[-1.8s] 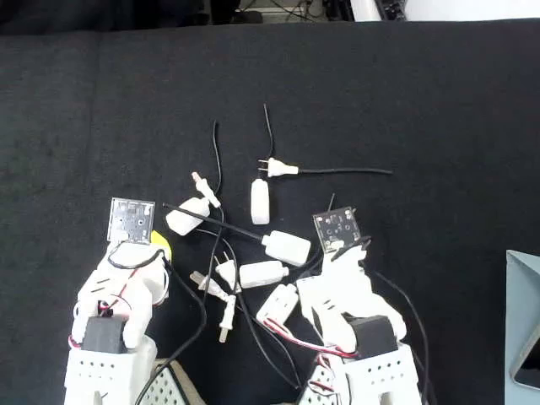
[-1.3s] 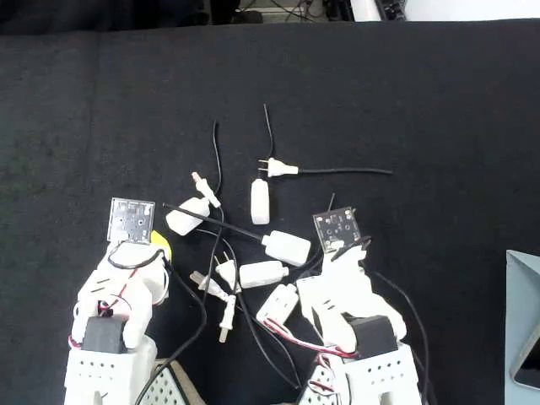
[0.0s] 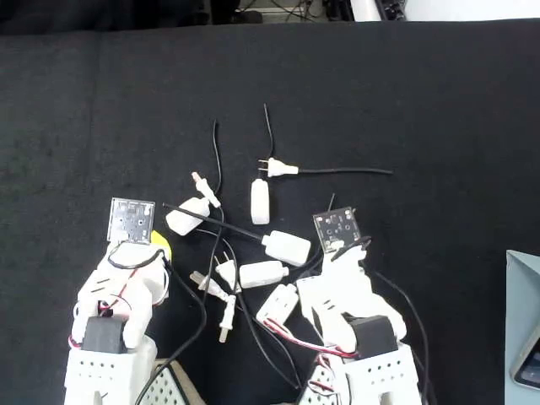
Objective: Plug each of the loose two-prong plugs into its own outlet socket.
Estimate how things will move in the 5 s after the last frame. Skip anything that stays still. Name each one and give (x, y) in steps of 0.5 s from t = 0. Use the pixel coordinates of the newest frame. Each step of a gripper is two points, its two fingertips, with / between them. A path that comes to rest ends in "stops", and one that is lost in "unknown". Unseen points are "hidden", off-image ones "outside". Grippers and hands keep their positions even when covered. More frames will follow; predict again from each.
left gripper: (154, 231)/(147, 233) (154, 231)/(147, 233) (154, 231)/(147, 233) (154, 245)/(148, 246) (121, 257)/(114, 258) (115, 257)/(108, 259) (110, 257)/(103, 259) stops
right gripper: (316, 256)/(323, 253) (316, 256)/(323, 253) (316, 256)/(323, 253) (310, 241)/(318, 239) (312, 215)/(326, 211) (300, 181)/(321, 183) (290, 154)/(315, 162) (286, 155)/(310, 168) (292, 153)/(312, 163) (298, 151)/(315, 159) (297, 159)/(315, 162)

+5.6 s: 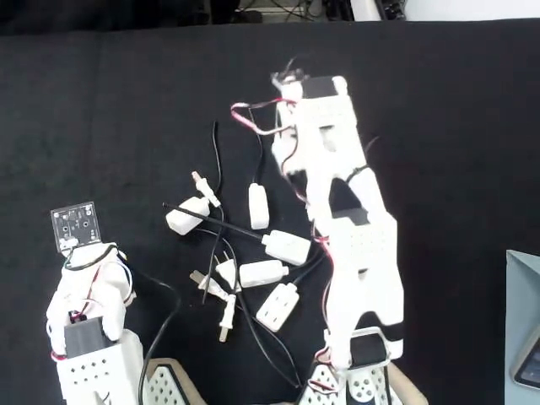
white two-prong plug: hidden (315, 199) (315, 199) (314, 199) (313, 201) (313, 205) (310, 187) hidden hidden hidden hidden
left gripper: (110, 257)/(103, 259) (110, 257)/(103, 259) (110, 257)/(103, 259) (110, 257)/(103, 259) (110, 257)/(103, 259) (110, 257)/(103, 259) (109, 256)/(102, 258) (132, 235)/(124, 234) (189, 235)/(173, 225) (253, 261)/(235, 245) (266, 277)/(249, 256)
right gripper: (297, 169)/(316, 165) (306, 183)/(328, 177) (312, 189)/(335, 184) (307, 191)/(331, 186) (302, 196)/(325, 192) (305, 201)/(320, 197) (302, 183)/(318, 181) (345, 182)/(361, 181) (384, 186)/(399, 187) (401, 194)/(416, 197) (403, 198)/(418, 201)

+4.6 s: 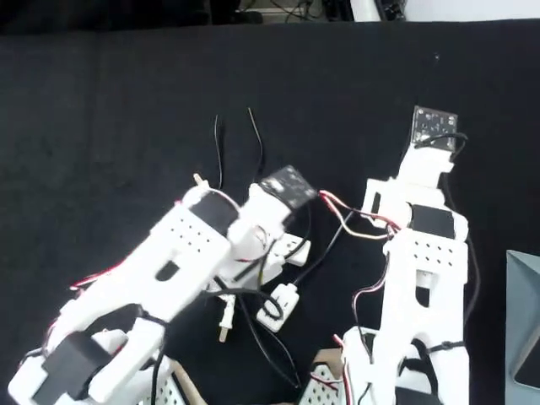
white outlet socket: (286, 247) (286, 247) (287, 245) (289, 242) (290, 240) (292, 237) stops
white two-prong plug: (227, 318) (227, 318) (227, 318) (227, 318) (227, 318) (224, 319) (223, 320) (223, 320) (220, 324) (223, 327) (226, 330)
left gripper: (264, 267)/(246, 249) (267, 280)/(250, 258) (270, 276)/(248, 255) (273, 272)/(247, 251) (277, 268)/(246, 248) (267, 262)/(247, 245) (269, 267)/(238, 246) (258, 246)/(222, 232) (248, 236)/(213, 224) (233, 229)/(212, 221) (218, 235)/(204, 227)

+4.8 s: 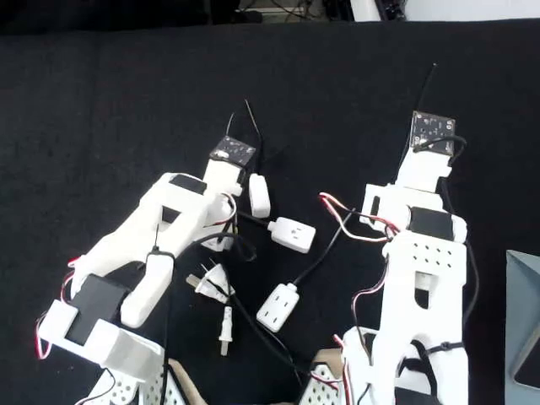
white two-prong plug: hidden hidden hidden hidden hidden (197, 214) (181, 224) (180, 232) (181, 239) (182, 246) (180, 244)
left gripper: (226, 230)/(213, 224) (205, 242)/(190, 233) (187, 256)/(169, 243) (178, 264)/(148, 248) (135, 239)/(91, 235) (96, 247)/(52, 252) (105, 248)/(57, 254) (123, 214)/(63, 225) (139, 198)/(71, 209) (154, 189)/(79, 198) (130, 188)/(59, 206)
right gripper: (402, 200)/(417, 203) (392, 197)/(407, 200) (383, 194)/(398, 196) (362, 194)/(377, 195) (289, 203)/(305, 199) (204, 213)/(219, 206) (170, 226)/(185, 217) (168, 233)/(185, 224) (170, 240)/(186, 231) (171, 247)/(187, 238) (170, 246)/(186, 237)

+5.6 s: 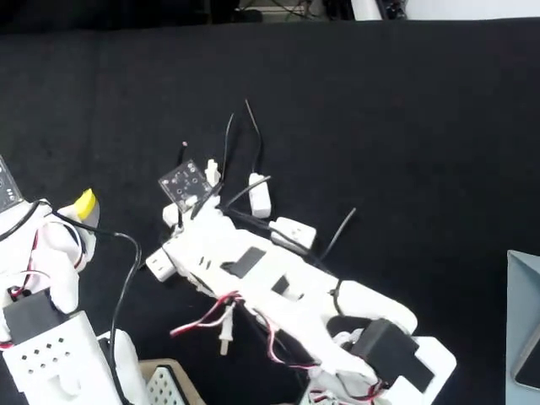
white two-prong plug: (177, 239) (177, 239) (176, 239) (175, 240) (175, 234) (176, 234) (179, 243) (181, 251) (181, 251) (176, 251) (175, 252)
white outlet socket: (170, 258) (170, 258) (170, 259) (170, 259) (172, 262) (175, 265) (177, 267) stops
left gripper: (90, 190)/(27, 222) (91, 190)/(27, 222) (91, 190)/(28, 223) (91, 191)/(28, 223) (91, 191)/(28, 223) (93, 193)/(29, 223) (110, 209)/(47, 227) (141, 246)/(84, 242) (152, 270)/(103, 257) (151, 264)/(100, 255) (151, 262)/(100, 254)
right gripper: (169, 241)/(185, 233) (168, 242)/(184, 233) (167, 243)/(183, 234) (166, 243)/(182, 235) (166, 238)/(182, 230) (167, 239)/(183, 230) (170, 247)/(186, 238) (171, 254)/(187, 245) (171, 254)/(187, 245) (167, 255)/(183, 245) (166, 257)/(182, 247)

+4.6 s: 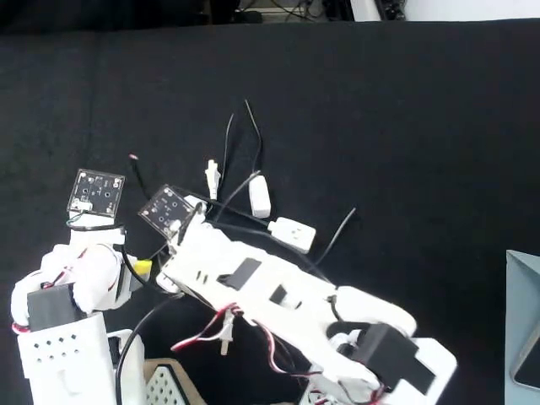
white two-prong plug: (175, 251) (175, 252) (193, 239) (211, 226) (238, 214) (265, 202) (270, 199) (270, 199) (270, 199) (259, 207) (213, 206)
white outlet socket: (176, 270) (177, 271) (178, 272) (179, 273) (178, 270) (178, 267) (186, 250) (192, 235) (184, 229) (179, 227) (177, 227)
white outlet socket: (186, 212) (186, 212) (186, 212) (186, 212) (186, 212) (186, 212) (186, 208) (184, 203) (180, 198) stops
white two-prong plug: (213, 179) (213, 179) (213, 179) (213, 179) (213, 179) (213, 179) (216, 173) (221, 167) (223, 166) (223, 166) hidden
white two-prong plug: (228, 331) (228, 331) (228, 331) (228, 331) (228, 331) (228, 331) (226, 328) (225, 321) stops
left gripper: (151, 262)/(100, 254) (151, 262)/(100, 254) (155, 263)/(103, 254) (159, 264)/(107, 254) (172, 268)/(132, 256) (185, 273)/(157, 259) (198, 254)/(172, 243) (201, 243)/(172, 230) (189, 234)/(159, 220) (178, 226)/(145, 215) (120, 220)/(77, 218)
right gripper: (165, 256)/(181, 246) (166, 257)/(182, 247) (183, 243)/(200, 234) (200, 228)/(218, 220) (226, 213)/(245, 208) (253, 199)/(272, 195) (258, 196)/(278, 192) (258, 196)/(278, 192) (258, 196)/(278, 192) (247, 205)/(266, 200) (202, 206)/(219, 199)

